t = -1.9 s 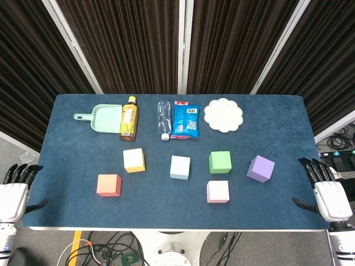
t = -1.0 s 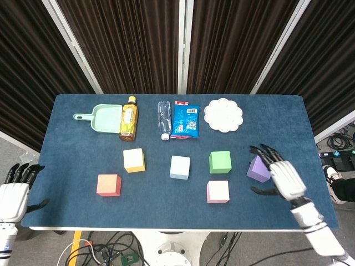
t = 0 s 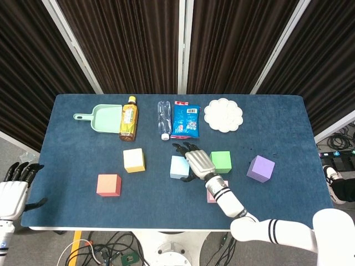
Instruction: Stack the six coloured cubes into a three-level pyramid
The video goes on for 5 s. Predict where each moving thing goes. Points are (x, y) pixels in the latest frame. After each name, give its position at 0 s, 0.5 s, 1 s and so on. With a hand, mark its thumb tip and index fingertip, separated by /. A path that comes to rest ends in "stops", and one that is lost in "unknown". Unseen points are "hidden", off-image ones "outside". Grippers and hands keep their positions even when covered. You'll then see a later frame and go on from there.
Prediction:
light blue cube: (180, 167) (177, 163) (172, 154) (170, 151) stops
yellow cube: (134, 160) (134, 160) (134, 160) (134, 160) (134, 160) (134, 160) (134, 160) (134, 160) (136, 157) (143, 150) (149, 146)
left robot hand: (47, 198)/(44, 165) (47, 198)/(44, 165) (47, 198)/(44, 165) (47, 197)/(45, 164) (60, 187)/(61, 154) (93, 173)/(99, 142) (117, 171)/(124, 141) (132, 170)/(140, 142) (137, 167)/(146, 140) (143, 159)/(154, 133) (149, 155)/(163, 130)
right robot hand: (181, 178)/(176, 150) (176, 172)/(174, 149) (171, 162)/(169, 141) (170, 158)/(166, 137) (180, 155)/(174, 127) (214, 146)/(211, 111) (234, 150)/(234, 114) (243, 152)/(244, 116) (245, 153)/(248, 117) (248, 153)/(251, 117) (249, 153)/(252, 117)

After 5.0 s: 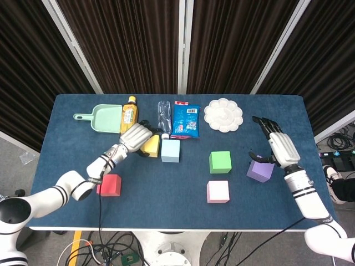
yellow cube: (149, 146) (154, 148) (155, 149) (156, 149) (156, 149) (155, 150) (155, 150) (156, 150) stops
robot's left hand: (152, 146) (156, 148) (158, 148) (159, 148) (159, 149) (156, 150) (154, 151) (155, 151) stops

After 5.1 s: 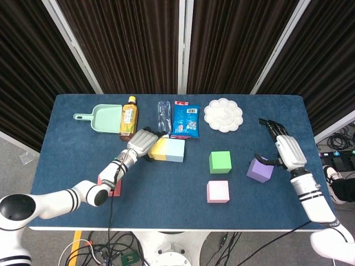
green cube: (220, 162) (220, 162) (220, 162) (219, 161) (204, 152) (198, 151) (195, 151) stops
left robot hand: (154, 160)/(166, 133) (137, 162)/(150, 130) (109, 163)/(115, 126) (106, 165)/(112, 127) (104, 164)/(108, 127) stops
right robot hand: (255, 155)/(259, 120) (247, 163)/(249, 130) (230, 175)/(226, 145) (217, 169)/(216, 147) (203, 160)/(204, 138) (196, 158)/(197, 137) (193, 158)/(194, 137) stops

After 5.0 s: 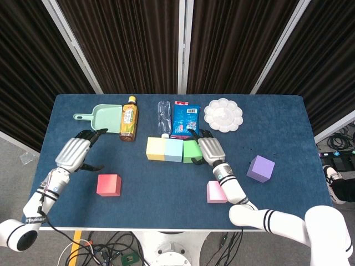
left robot hand: (104, 166)/(108, 130) (104, 167)/(108, 130) (103, 167)/(107, 130) (103, 166)/(106, 130) (103, 166)/(106, 130) (103, 167)/(107, 130) (103, 167)/(107, 130) (103, 167)/(106, 130) (101, 168)/(106, 132) (99, 178)/(106, 141) (102, 193)/(111, 158)
right robot hand: (192, 159)/(192, 138) (192, 158)/(192, 137) (191, 158)/(192, 137) (191, 157)/(191, 137) (190, 158)/(191, 137) (190, 158)/(190, 137) (190, 158)/(190, 137) (189, 158)/(190, 137) (197, 159)/(195, 132) (224, 157)/(221, 124) (238, 159)/(237, 125)

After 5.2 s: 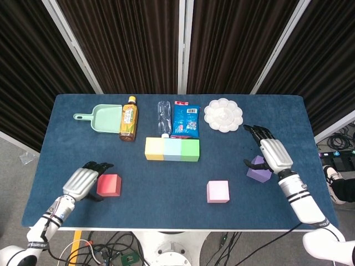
red cube: (109, 185) (109, 185) (109, 185) (109, 183) (123, 165) (141, 148) (156, 141) (158, 141) (158, 140) (160, 141) (161, 142)
left robot hand: (103, 199)/(113, 165) (107, 199)/(115, 170) (108, 197)/(117, 172) (107, 194)/(116, 171) (120, 175)/(129, 152) (138, 157)/(149, 134) (153, 150)/(164, 127) (155, 149)/(166, 128) (156, 148)/(165, 127) (158, 150)/(168, 128) (159, 150)/(168, 128)
right robot hand: (244, 160)/(243, 126) (244, 161)/(243, 127) (244, 161)/(244, 127) (245, 162)/(245, 128) (250, 160)/(252, 126) (256, 158)/(259, 124) (258, 158)/(261, 123) stops

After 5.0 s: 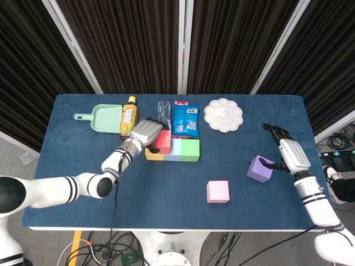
pink cube: (218, 192) (218, 192) (218, 192) (218, 192) (218, 192) (218, 192) (218, 192) (218, 192) (218, 190) (219, 180) (211, 153)
left robot hand: (159, 150)/(168, 128) (159, 150)/(168, 128) (159, 151)/(169, 127) (156, 153)/(167, 122) (137, 151)/(145, 115) (109, 155)/(112, 117) (105, 160)/(107, 123) (104, 161)/(106, 125) (104, 162)/(105, 126) (102, 161)/(103, 124) (99, 161)/(99, 122)
right robot hand: (260, 158)/(263, 125) (260, 158)/(263, 125) (260, 158)/(264, 124) (261, 159)/(266, 125) (263, 172)/(260, 140) (246, 194)/(235, 157) (227, 205)/(217, 171) (222, 205)/(213, 176) (223, 202)/(211, 175) (221, 191)/(215, 164) (212, 163)/(209, 136)

